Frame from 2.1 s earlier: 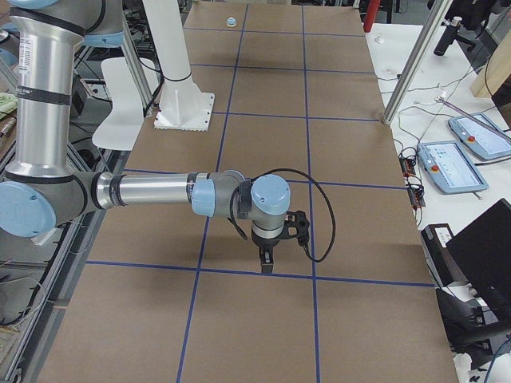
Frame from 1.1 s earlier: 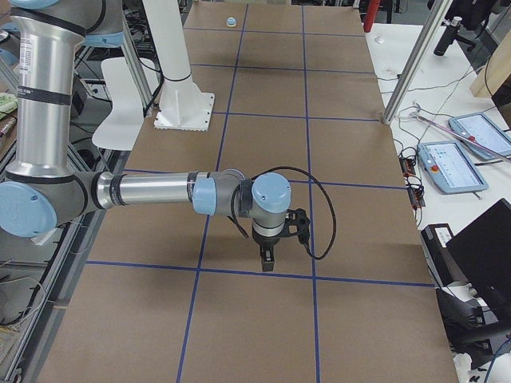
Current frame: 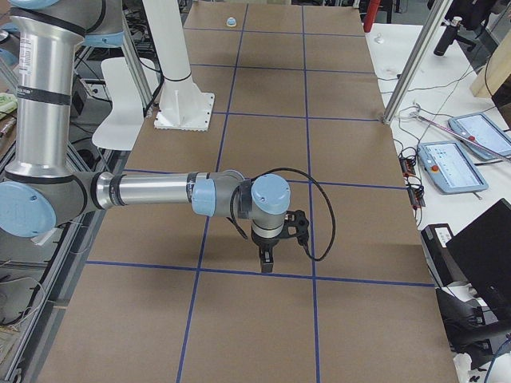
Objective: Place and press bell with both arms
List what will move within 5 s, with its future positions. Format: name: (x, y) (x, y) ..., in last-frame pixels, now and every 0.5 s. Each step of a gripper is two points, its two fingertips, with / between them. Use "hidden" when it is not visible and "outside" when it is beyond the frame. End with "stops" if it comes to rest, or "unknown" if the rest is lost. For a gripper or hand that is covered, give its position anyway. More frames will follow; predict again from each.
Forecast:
robot's left gripper: outside outside/(267, 6) outside/(251, 10) (231, 3)/(244, 11) (229, 11)/(242, 16) (228, 12)/(241, 15) (227, 14)/(240, 15) (226, 17)/(239, 19) (226, 20)/(238, 22) (225, 21)/(238, 22) (224, 21)/(234, 22)

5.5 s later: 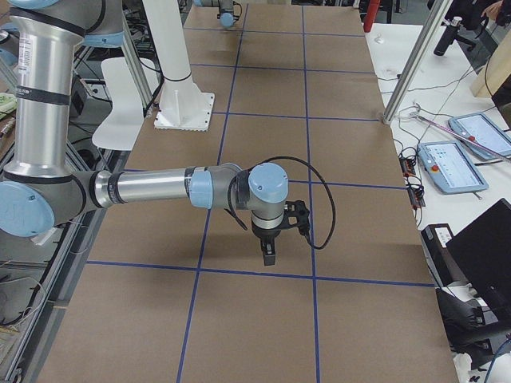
small blue and white bell: hidden hidden hidden hidden hidden (299, 49) (299, 76) (300, 96) (300, 109) (299, 112) (299, 114)
robot's left gripper: (223, 15)/(233, 16) outside/(230, 3) outside/(238, 5) (262, 11)/(270, 17) (289, 24)/(296, 31) (298, 48)/(300, 55) (300, 77)/(299, 82) (298, 98)/(296, 104) (301, 108)/(299, 115) stops

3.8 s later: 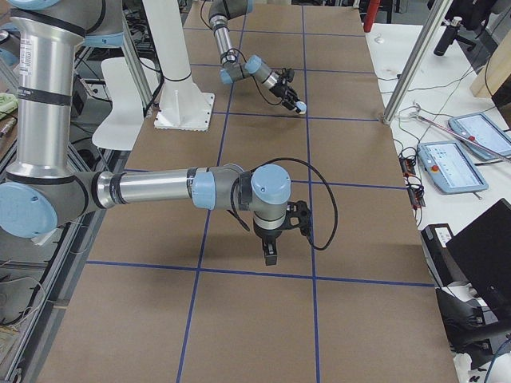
robot's left gripper: (300, 106)/(299, 113) (302, 109)/(300, 117) (301, 108)/(299, 118) (307, 102)/(305, 110) (327, 85)/(327, 93) (329, 60)/(328, 68) (312, 38)/(310, 47) (298, 25)/(295, 35) (292, 20)/(289, 30) stops
robot's right gripper: (265, 231)/(269, 259) (265, 231)/(269, 259) (265, 231)/(269, 259) (268, 227)/(272, 255) (281, 216)/(287, 242) (306, 170)/(311, 193) (305, 123)/(305, 140) (297, 110)/(297, 117) (301, 105)/(301, 105) stops

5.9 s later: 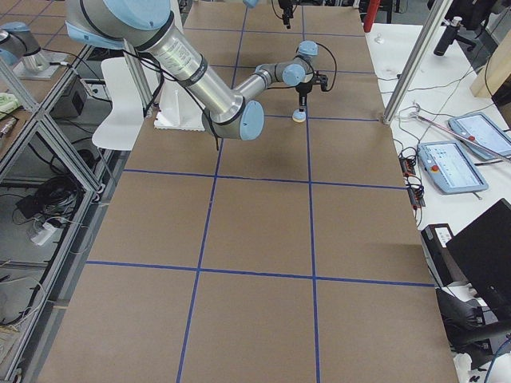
robot's left gripper: (291, 20)/(288, 29) (291, 20)/(288, 29) (291, 20)/(288, 29) (290, 16)/(287, 25) outside/(283, 7) outside stops
robot's right gripper: (301, 111)/(301, 111) (300, 112)/(300, 112) (303, 105)/(303, 105) (309, 100)/(309, 108) (310, 127)/(317, 143) (297, 181)/(305, 203) (276, 220)/(283, 246) (262, 238)/(265, 265) stops

